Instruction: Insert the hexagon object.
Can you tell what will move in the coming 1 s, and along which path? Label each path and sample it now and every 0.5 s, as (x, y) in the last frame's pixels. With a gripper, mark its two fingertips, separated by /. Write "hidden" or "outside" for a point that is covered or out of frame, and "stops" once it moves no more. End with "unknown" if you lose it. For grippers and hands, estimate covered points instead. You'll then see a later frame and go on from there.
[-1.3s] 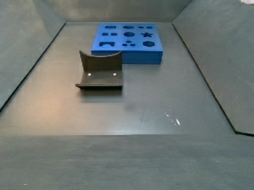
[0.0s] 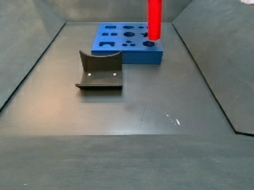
red hexagon peg: (155, 14) (151, 19) (149, 24)
robot gripper: outside (142, 2)/(159, 3) (140, 7)/(157, 9)

